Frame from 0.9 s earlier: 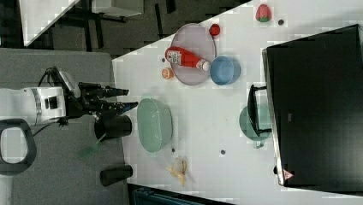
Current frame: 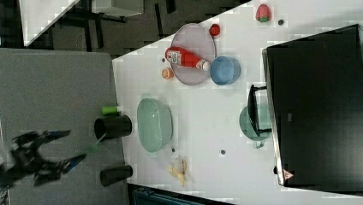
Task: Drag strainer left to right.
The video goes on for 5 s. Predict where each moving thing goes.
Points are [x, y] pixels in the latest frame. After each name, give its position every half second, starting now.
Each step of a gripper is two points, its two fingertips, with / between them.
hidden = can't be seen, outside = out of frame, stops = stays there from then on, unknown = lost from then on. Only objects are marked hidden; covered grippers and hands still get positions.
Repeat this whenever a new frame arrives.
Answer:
green oval strainer: [155, 125] [155, 125] [155, 125] [155, 125] [157, 125] [160, 125] [170, 124] [180, 122] [195, 119] [206, 118] [214, 117]
robot gripper: [70, 132]/[86, 155] [96, 127]/[107, 148] [121, 121]/[128, 142] [145, 117]/[148, 136] [154, 116]/[158, 137] [163, 115]/[168, 138] [174, 113]/[178, 137] [187, 110]/[189, 136] [203, 106]/[205, 133] [219, 104]/[220, 132] [227, 104]/[228, 133]

